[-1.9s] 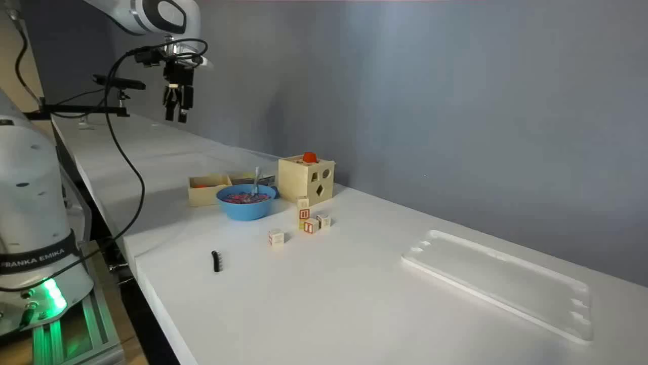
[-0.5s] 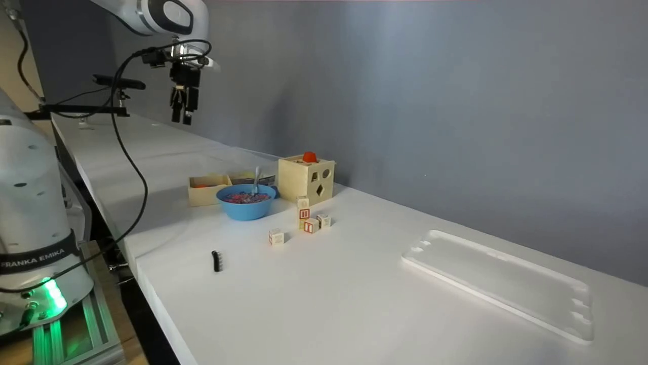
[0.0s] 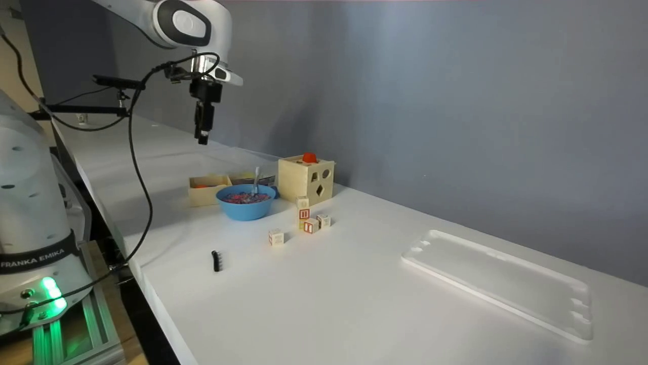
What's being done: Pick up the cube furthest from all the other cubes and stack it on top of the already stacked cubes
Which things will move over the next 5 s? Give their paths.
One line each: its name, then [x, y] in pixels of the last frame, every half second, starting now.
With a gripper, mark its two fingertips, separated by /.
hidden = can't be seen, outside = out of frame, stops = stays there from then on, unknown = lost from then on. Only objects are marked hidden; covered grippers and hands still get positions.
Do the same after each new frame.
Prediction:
gripper: [203, 143]/[200, 138] [224, 158]/[224, 155] [225, 161]/[226, 153] [252, 184]/[249, 172] [269, 191]/[264, 181] [272, 207]/[262, 196] [274, 223]/[265, 208] [276, 229]/[269, 214] [277, 233]/[270, 216] [284, 241]/[276, 224] [283, 245]/[279, 227]

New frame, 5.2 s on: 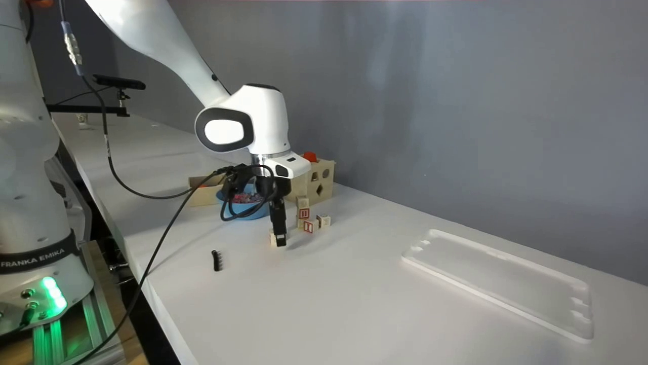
wooden alphabet cube: [276, 237] [277, 238] [277, 238] [277, 238] [279, 222] [282, 205] [285, 193] [288, 183] [293, 182] [297, 183] [300, 188]
gripper: [282, 244]/[280, 226] [282, 243]/[279, 226] [281, 241]/[278, 225] [281, 240]/[279, 232] [284, 235]/[282, 229] [286, 206]/[283, 201] [293, 184]/[288, 180] [293, 185]/[288, 181] [294, 182]/[290, 178] [303, 184]/[300, 181] [304, 187]/[301, 184]

